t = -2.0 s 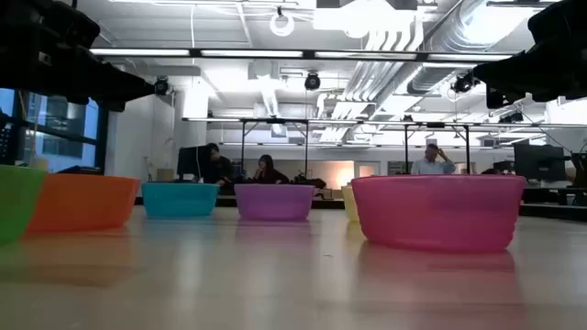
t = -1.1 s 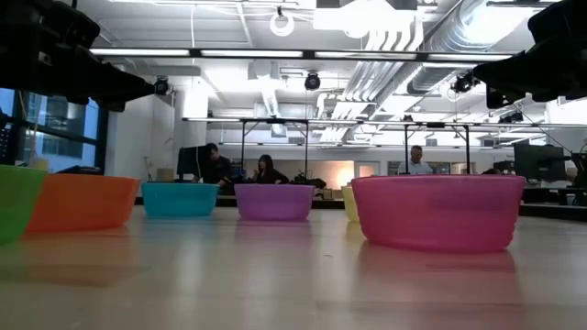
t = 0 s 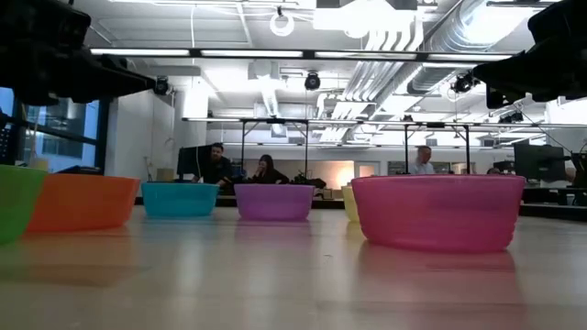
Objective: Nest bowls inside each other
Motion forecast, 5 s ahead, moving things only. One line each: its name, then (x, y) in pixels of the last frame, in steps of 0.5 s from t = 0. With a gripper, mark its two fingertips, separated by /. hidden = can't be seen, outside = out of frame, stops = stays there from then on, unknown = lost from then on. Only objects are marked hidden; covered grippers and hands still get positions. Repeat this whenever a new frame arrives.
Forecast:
robot's left gripper: (155, 84)/(146, 86) (151, 62)/(142, 44) (152, 28)/(143, 7) (149, 19)/outside (154, 41)/(145, 20) (155, 49)/(147, 28) (151, 47)/(143, 24) (145, 32)/(132, 9) (153, 49)/(144, 28) (151, 84)/(145, 65) (150, 87)/(145, 68)
robot's right gripper: (477, 83)/(477, 83) (477, 81)/(477, 81) (482, 23)/(482, 23) (481, 34)/(481, 34) (468, 77)/(468, 77) (467, 98)/(467, 98) (467, 90)/(467, 90) (435, 78)/(435, 87) (429, 97)/(431, 104) (425, 139)/(428, 146) (412, 173)/(418, 175)

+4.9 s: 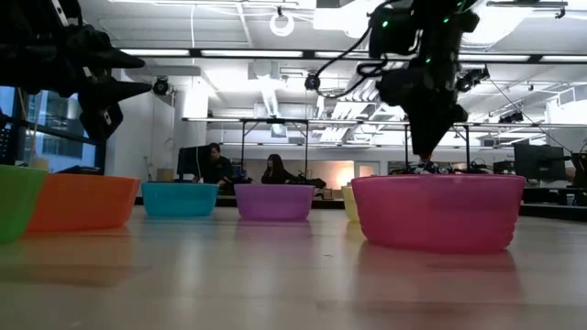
yellow bowl: (382, 204) (382, 204) (382, 204) (382, 204) (382, 204) (387, 199) (370, 181) (343, 158) (311, 148) (296, 169) (282, 189)
robot's left gripper: (150, 87)/(145, 68) (150, 87)/(145, 68) (150, 87)/(145, 68) (150, 87)/(145, 68) (150, 89)/(144, 69) (150, 89)/(144, 69) (149, 93)/(144, 74) (150, 93)/(144, 74) (151, 102)/(148, 85) stops
robot's right gripper: (416, 166)/(421, 169) (408, 187)/(414, 189) (404, 193)/(411, 194) (405, 202)/(412, 204) (407, 203)/(411, 203) (411, 206)/(411, 206) (400, 195)/(400, 195) (371, 152)/(371, 152) (317, 155)/(317, 155) (304, 177)/(304, 177) (300, 175)/(305, 177)

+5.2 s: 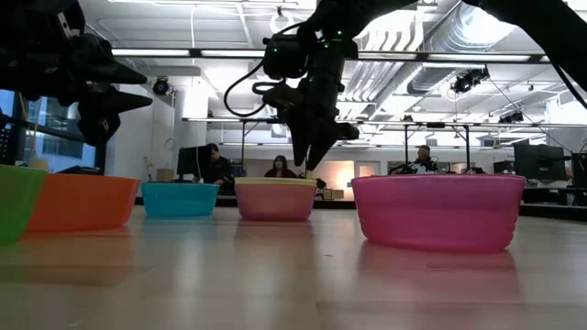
teal bowl: (180, 200) (180, 200) (180, 200) (180, 200) (180, 200) (180, 200) (180, 200) (180, 200) (179, 190) (222, 165) (266, 140)
robot's left gripper: (151, 102)/(147, 84) (142, 152)/(149, 139) (135, 152)/(145, 145) (163, 160)/(171, 154) (163, 175)/(170, 170) (159, 185)/(165, 180) (163, 188)/(169, 184) (163, 193)/(166, 191) (166, 190)/(166, 190) (222, 127)/(222, 127) (252, 139)/(252, 139)
robot's right gripper: (298, 175)/(309, 179) (303, 141)/(312, 147) (304, 56)/(310, 68) outside/(328, 0) outside stops

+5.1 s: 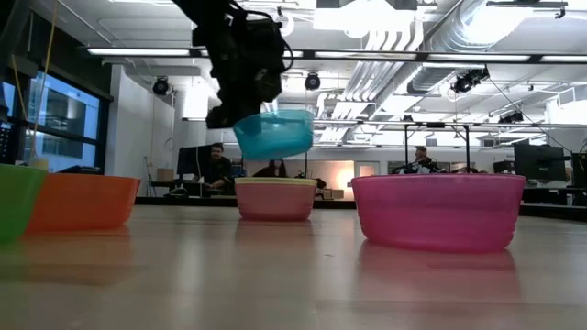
teal bowl: (274, 135) (275, 151) (275, 168) (275, 177) (283, 187) (286, 191) stops
robot's left gripper: (258, 143)/(258, 143) (261, 155)/(261, 155) (261, 155)/(263, 153) (258, 187)/(260, 186) (269, 173)/(274, 169) (241, 167)/(246, 160) (217, 115)/(217, 105) (203, 51)/(203, 35) (203, 41)/(204, 24) stops
robot's right gripper: outside outside outside outside outside outside (484, 52)/(486, 64) (492, 125)/(506, 140) (479, 149)/(497, 164) (469, 173)/(488, 188) (469, 190)/(489, 204)

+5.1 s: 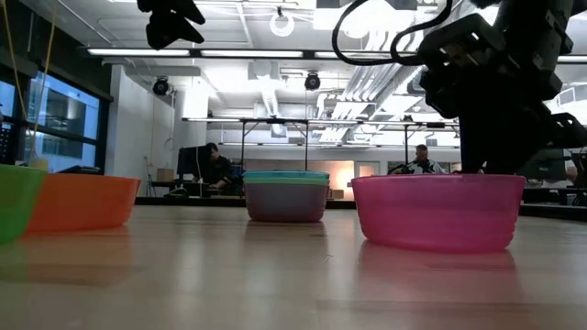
pink bowl: (437, 213) (437, 213) (443, 203) (422, 156) (372, 112) (324, 112) (298, 129) (289, 140) (293, 157) (291, 168) (289, 179)
robot's left gripper: (203, 41)/(204, 25) (203, 41)/(204, 25) (203, 41)/(204, 25) (203, 41)/(204, 25) (176, 71)/(176, 57) (144, 82)/(143, 65) (133, 93)/(133, 76) (138, 90)/(138, 73) stops
robot's right gripper: (466, 191)/(486, 205) (465, 198)/(483, 211) (471, 216)/(478, 221) (458, 193)/(458, 193) (390, 128)/(390, 128) (357, 129)/(357, 129) (326, 156)/(326, 156) (317, 161)/(317, 161) (322, 171)/(322, 171) (319, 179)/(320, 180) (313, 180)/(326, 186)

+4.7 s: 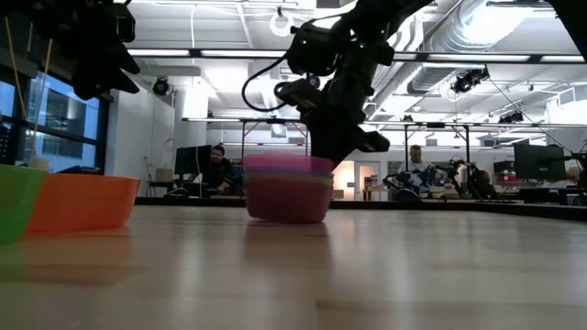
orange bowl: (77, 203) (77, 203) (77, 203) (77, 203) (77, 203) (77, 203) (77, 203) (77, 203) (76, 203) (95, 195) (124, 184)
robot's left gripper: (138, 91)/(139, 75) (138, 91)/(139, 75) (126, 101)/(128, 86) (83, 129)/(82, 115) (86, 144)/(83, 132) (81, 175)/(71, 169) (84, 187)/(76, 183) (86, 186)/(82, 185) (85, 185)/(85, 185) (95, 186)/(95, 186) (163, 145)/(163, 145)
robot's right gripper: (314, 184)/(321, 187) (307, 169)/(320, 176) (320, 173)/(331, 178) (285, 97)/(293, 106) outside/(278, 13) outside outside outside outside outside outside

